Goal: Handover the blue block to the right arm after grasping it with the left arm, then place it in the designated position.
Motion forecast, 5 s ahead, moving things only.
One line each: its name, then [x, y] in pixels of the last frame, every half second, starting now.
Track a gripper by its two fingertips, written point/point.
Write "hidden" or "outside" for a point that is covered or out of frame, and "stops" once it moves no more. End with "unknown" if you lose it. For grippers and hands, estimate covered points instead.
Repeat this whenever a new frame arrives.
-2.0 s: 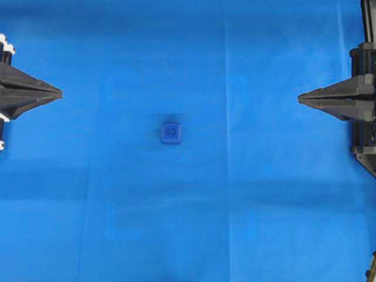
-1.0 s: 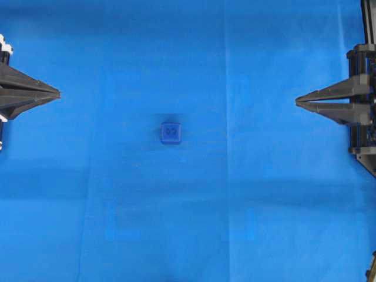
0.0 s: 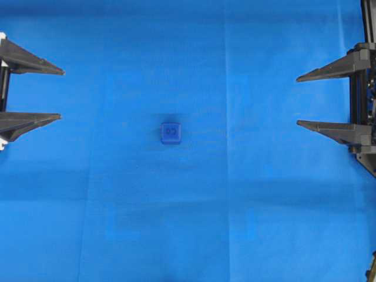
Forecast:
robot's left gripper: [65, 67]/[57, 121] [112, 53]/[109, 109] [172, 56]/[173, 110] [176, 68]/[177, 118] [174, 76]/[174, 127] [176, 80]/[176, 129] [176, 80]/[176, 129] [175, 80]/[176, 129] [177, 87]/[178, 135] [180, 109]/[181, 150] [175, 121]/[175, 159]
robot's right gripper: [306, 129]/[301, 74] [303, 128]/[299, 74] [303, 127]/[299, 72] [300, 127]/[297, 73] [300, 127]/[296, 72] [300, 126]/[296, 71] [300, 126]/[296, 71] [300, 126]/[296, 71] [299, 126]/[295, 72] [295, 128]/[291, 74] [294, 128]/[290, 74]

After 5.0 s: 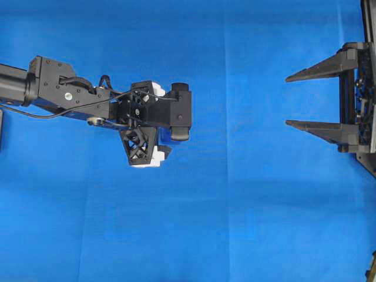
blue block: [171, 133] [171, 133] [171, 133] [171, 133] [171, 133] [168, 131] [164, 121] [159, 111] [154, 106] stops
robot's left gripper: [175, 121]/[175, 159] [176, 121]/[176, 159] [177, 124]/[178, 160] [178, 132]/[178, 151] [176, 132]/[177, 152] [171, 130]/[171, 150] [172, 119]/[172, 142] [166, 102]/[165, 128] [163, 99]/[162, 126] stops

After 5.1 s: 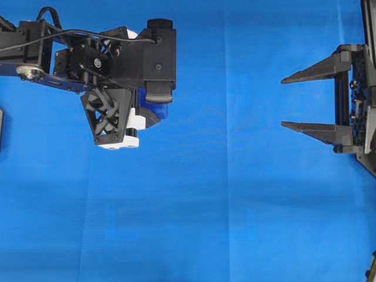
blue block: [153, 105] [163, 101] [152, 89] [145, 84] stops
robot's left gripper: [163, 99]/[162, 125] [174, 96]/[174, 123] [164, 81]/[163, 110] [157, 75]/[156, 105] stops
robot's right gripper: [289, 130]/[285, 77] [289, 129]/[286, 76] [289, 129]/[286, 75] [289, 129]/[286, 75] [291, 127]/[293, 71] [288, 122]/[297, 87] [286, 118]/[291, 91] [286, 120]/[293, 93] [287, 120]/[294, 94] stops

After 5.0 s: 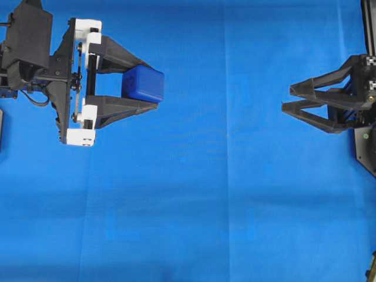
blue block: [143, 83] [143, 83] [143, 83] [143, 83] [142, 84] [141, 83] [141, 85] [143, 87] [177, 85] [213, 83] [223, 82]
robot's left gripper: [156, 75]/[154, 105] [156, 75]/[154, 105] [156, 75]/[154, 105] [156, 75]/[154, 105] [155, 75]/[154, 105] [154, 76]/[152, 106] [153, 77]/[152, 107] [154, 70]/[150, 127] [149, 70]/[144, 126] [147, 69]/[143, 126] [147, 66]/[143, 123]
robot's right gripper: [287, 123]/[296, 96] [254, 124]/[256, 96] [198, 113]/[192, 83] [151, 111]/[138, 79] [143, 110]/[128, 78] [140, 102]/[131, 82] [141, 101]/[131, 81] [141, 100]/[131, 81] [172, 99]/[164, 79] [217, 97]/[212, 75] [219, 99]/[215, 71]

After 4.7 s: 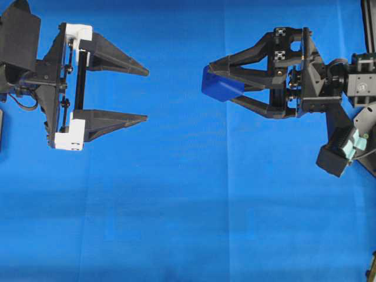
blue block: [223, 82] [223, 82] [223, 81] [224, 81] [224, 81] [224, 81] [225, 83] [232, 90] [241, 96] [235, 99] [217, 109]
robot's right gripper: [219, 96]/[215, 74] [219, 101]/[216, 68] [219, 101]/[217, 65] [219, 100]/[218, 64] [219, 101]/[218, 64] [219, 101]/[218, 64] [219, 101]/[218, 65] [227, 111]/[228, 79] [233, 113]/[236, 83] [233, 113]/[235, 84] [205, 129]/[207, 101]

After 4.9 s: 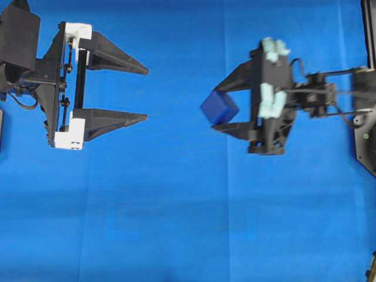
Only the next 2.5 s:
blue block: [219, 108] [201, 114] [184, 119] [176, 123] [183, 124] [188, 124]
robot's right gripper: [211, 125]/[213, 98] [182, 136]/[184, 113] [170, 139]/[173, 118] [168, 139]/[171, 118] [167, 144]/[173, 110] [168, 142]/[173, 111]

